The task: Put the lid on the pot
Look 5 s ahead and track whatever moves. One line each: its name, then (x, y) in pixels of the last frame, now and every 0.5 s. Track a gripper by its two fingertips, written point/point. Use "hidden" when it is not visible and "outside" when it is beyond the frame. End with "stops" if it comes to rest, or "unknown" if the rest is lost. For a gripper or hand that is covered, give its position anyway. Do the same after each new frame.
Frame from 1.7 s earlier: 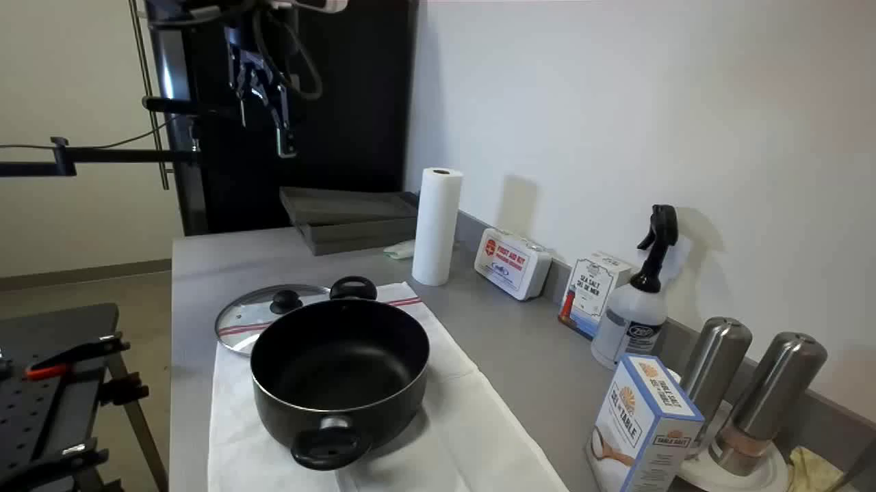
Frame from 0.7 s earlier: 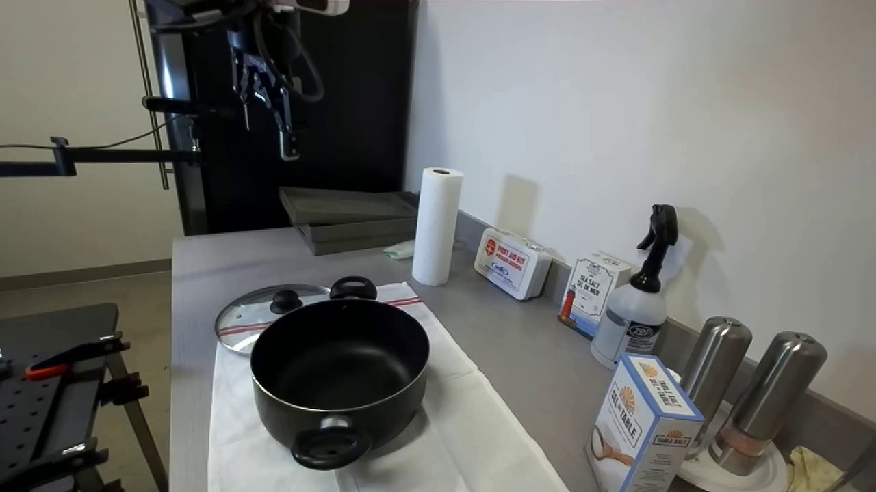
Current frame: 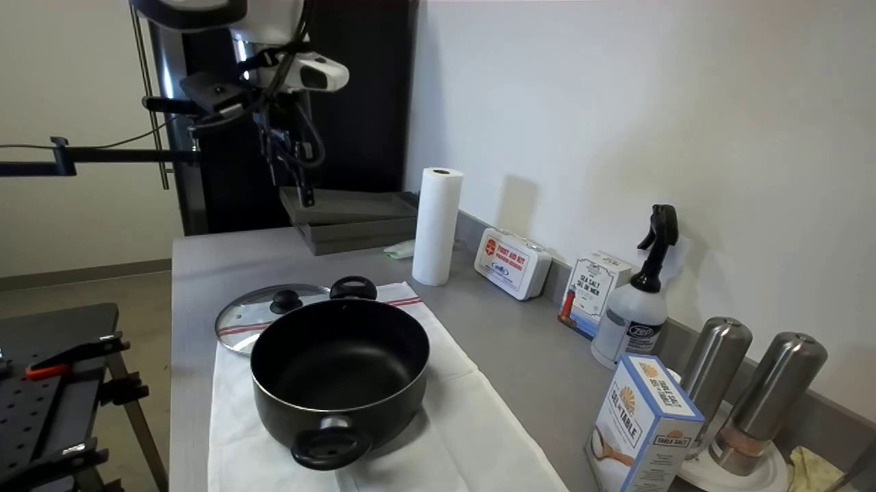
glass lid with black knob: (279, 320) (279, 320) (279, 320) (279, 320) (279, 320) (279, 320) (279, 320) (279, 320) (280, 320) (281, 320) (269, 299)
gripper: (309, 208)/(284, 188) (301, 238)/(281, 221) (297, 260)/(280, 243) (295, 275)/(281, 256) (288, 289)/(275, 269) (289, 302)/(276, 281) (294, 310)/(282, 289) (291, 311)/(281, 290) (290, 312)/(283, 296) (290, 310)/(285, 298) (278, 293)/(273, 282)

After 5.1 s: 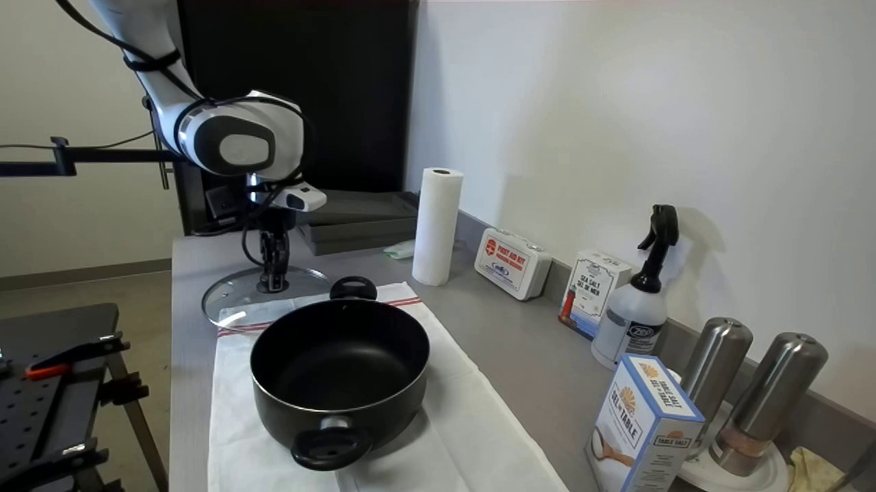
glass lid with black knob: (267, 297) (264, 277) (261, 258) (280, 259) (309, 281) (327, 296) (344, 309) (342, 323) (342, 336) (344, 344) (344, 347)
gripper: (276, 290)/(271, 279) (264, 266)/(256, 256) (266, 246)/(258, 237) (287, 247)/(280, 237) (314, 269)/(311, 258) (335, 277)/(335, 264) (345, 292)/(348, 278) (341, 308)/(345, 292) (343, 323)/(348, 305) (346, 332)/(352, 314) (346, 335)/(352, 316)

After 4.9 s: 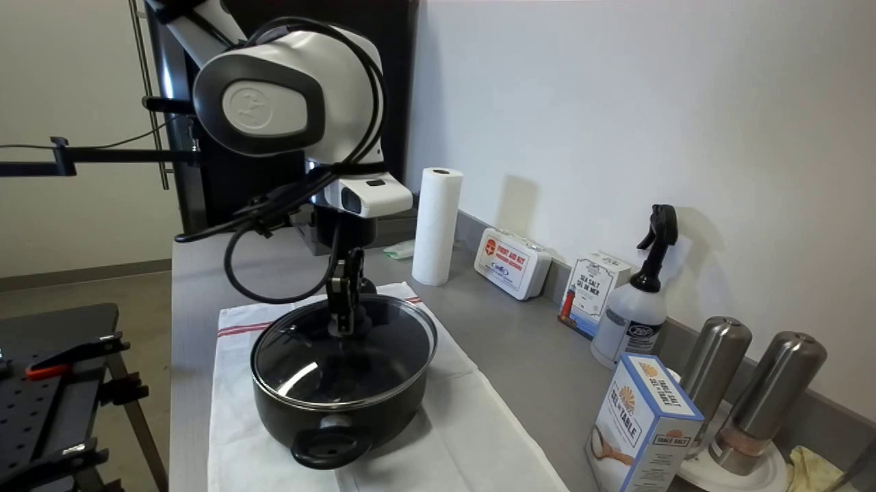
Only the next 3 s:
gripper: (346, 335)/(352, 316) (344, 334)/(351, 316) (343, 333)/(351, 314) (338, 333)/(345, 314) (337, 333)/(344, 315) (334, 332)/(347, 301) (340, 318)/(352, 287)

